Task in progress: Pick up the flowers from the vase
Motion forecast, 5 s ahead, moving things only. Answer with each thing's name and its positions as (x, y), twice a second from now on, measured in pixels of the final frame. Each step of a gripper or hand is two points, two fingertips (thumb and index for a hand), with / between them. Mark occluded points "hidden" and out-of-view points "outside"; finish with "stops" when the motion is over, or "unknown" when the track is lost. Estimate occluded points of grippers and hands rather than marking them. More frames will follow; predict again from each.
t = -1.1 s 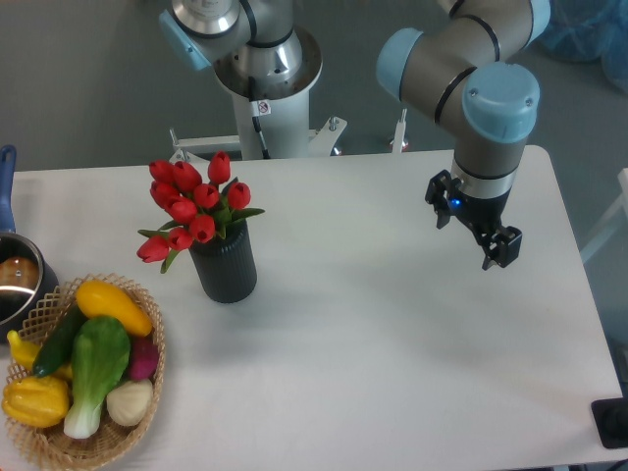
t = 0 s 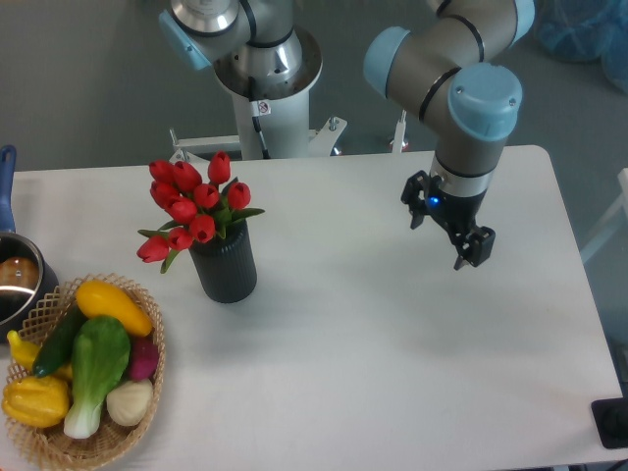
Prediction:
red tulip bouquet: (199, 216) (199, 216) (199, 216) (199, 216) (199, 216) (199, 216) (197, 218) (194, 222) (188, 221) (179, 209) (178, 200)
dark ribbed cylindrical vase: (223, 258) (223, 258) (223, 258) (223, 258) (223, 258) (223, 258) (222, 258) (222, 257) (219, 255) (218, 247) (217, 241)
gripper: (458, 267)/(419, 229) (431, 240)/(389, 206) (389, 238)/(347, 205) (334, 228)/(293, 193) (282, 236)/(244, 197) (251, 236)/(215, 195) (240, 233)/(217, 207) (227, 223)/(217, 211) (223, 218)/(216, 210) (209, 201)/(203, 194) (208, 194)/(201, 186)

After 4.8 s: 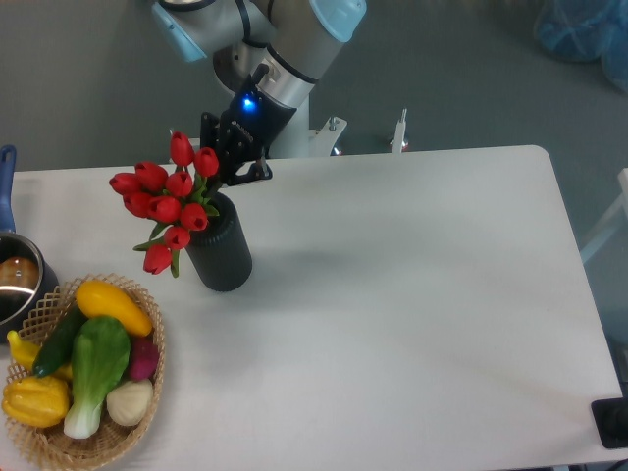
red tulip bouquet: (177, 204) (180, 193) (185, 182) (192, 171) (203, 160) (215, 152) (234, 144) (261, 139) (304, 138) (370, 182) (387, 296)
human hand: outside outside outside outside outside outside outside outside outside (181, 325)/(233, 307) (191, 267)/(253, 250)
gripper: (208, 197)/(201, 189) (210, 187)/(203, 179) (215, 173)/(208, 165) (220, 167)/(212, 160) (228, 158)/(219, 150) (235, 149)/(226, 141) (244, 140)/(234, 132) (260, 135)/(249, 127) (302, 137)/(291, 129) (359, 156)/(347, 149) (407, 185)/(390, 176)

